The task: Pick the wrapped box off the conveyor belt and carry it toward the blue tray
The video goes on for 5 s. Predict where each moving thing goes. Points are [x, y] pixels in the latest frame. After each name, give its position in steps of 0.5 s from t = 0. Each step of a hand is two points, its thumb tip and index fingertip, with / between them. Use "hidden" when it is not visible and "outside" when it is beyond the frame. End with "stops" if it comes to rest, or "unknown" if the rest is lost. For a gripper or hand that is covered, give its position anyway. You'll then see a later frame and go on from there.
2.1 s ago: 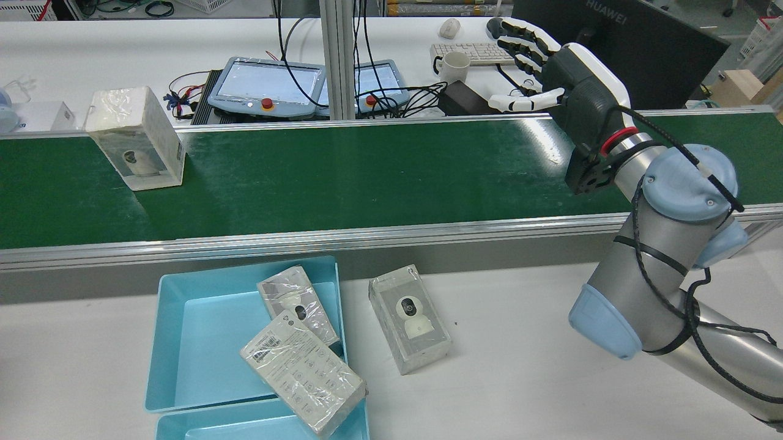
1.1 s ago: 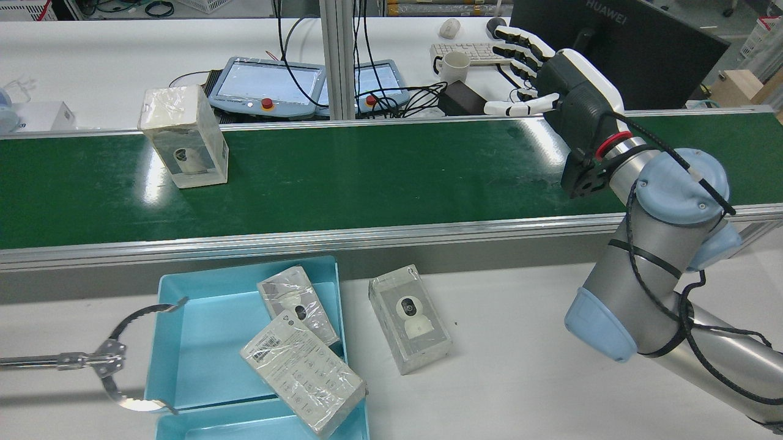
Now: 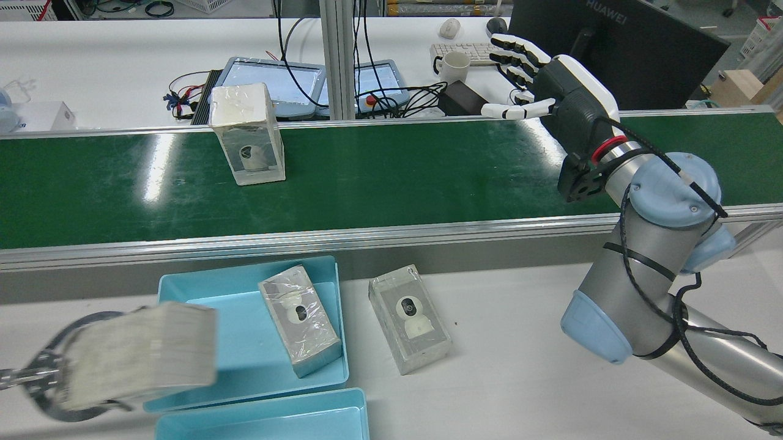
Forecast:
plastic-wrapped white box: [248, 134] [272, 133] [290, 132] [315, 131] [341, 130] [365, 129] [385, 128] [392, 129] [379, 138] [335, 172] [290, 230]
five-fingered robot hand: [482, 110]/[492, 38] [481, 117]/[493, 40] [469, 118]/[482, 41] [446, 120]/[459, 46] [422, 124]/[433, 52] [407, 128]/[416, 60] [399, 132]/[406, 68] [396, 131]/[402, 75] [380, 129]/[384, 84] [344, 158]/[337, 96] [303, 225]/[280, 129]

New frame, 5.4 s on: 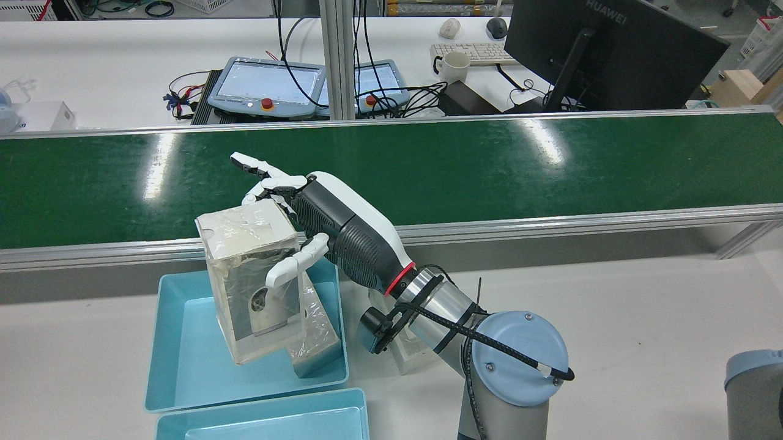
plastic-wrapped white box: [252, 280] [278, 297] [197, 362] stops
large plastic-wrapped white box: hidden hidden hidden hidden hidden hidden hidden [9, 159] [13, 154] [24, 149] [36, 145]
five-fingered robot hand: [269, 281]/[232, 156] [250, 279]/[236, 147] [288, 273]/[246, 151] [332, 223]/[302, 114] [376, 174]/[359, 76] [411, 138]/[402, 50] [430, 126]/[424, 43] [434, 119]/[424, 41] [439, 111]/[428, 37] [437, 98]/[426, 25] [432, 84]/[420, 10]

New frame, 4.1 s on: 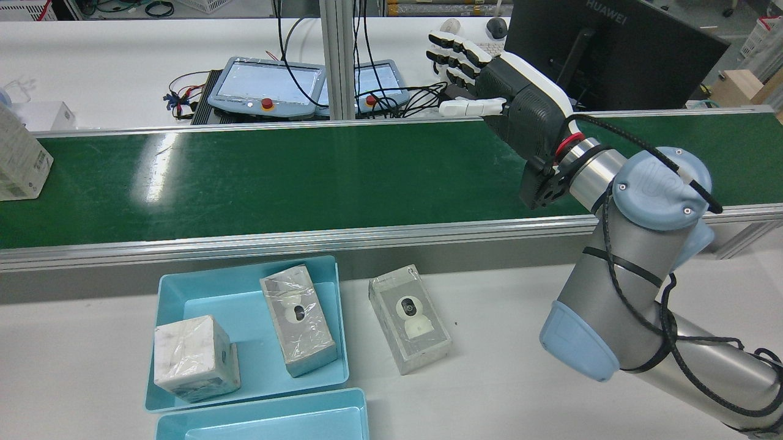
large plastic-wrapped white box: [15, 153] [27, 148] [39, 144] [60, 141] [86, 139] [113, 138] [140, 137] [161, 136] [186, 135] [207, 134] [235, 133]
five-fingered robot hand: [440, 109]/[429, 35] [435, 95]/[424, 21] [430, 80]/[419, 7] [426, 84]/[418, 13] [423, 101]/[420, 33] [421, 115]/[421, 50] stops

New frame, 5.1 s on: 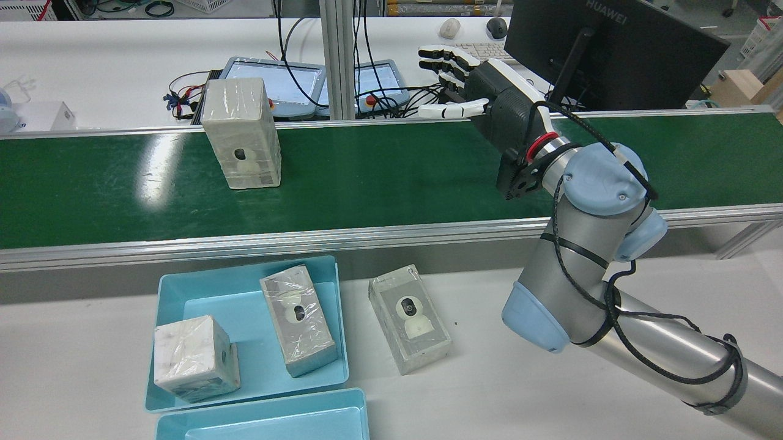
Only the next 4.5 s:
large plastic-wrapped white box: [242, 132] [265, 131] [289, 131] [313, 130] [335, 129] [357, 128] [362, 128] [335, 132] [291, 172] [253, 288]
five-fingered robot hand: [420, 111]/[418, 51] [414, 113]/[416, 50] [409, 116]/[413, 48] [395, 123]/[401, 54] [381, 129]/[387, 60] [372, 129]/[379, 66] [366, 112]/[367, 70] [356, 75]/[340, 60] [323, 90]/[291, 81] [261, 267]/[217, 192]

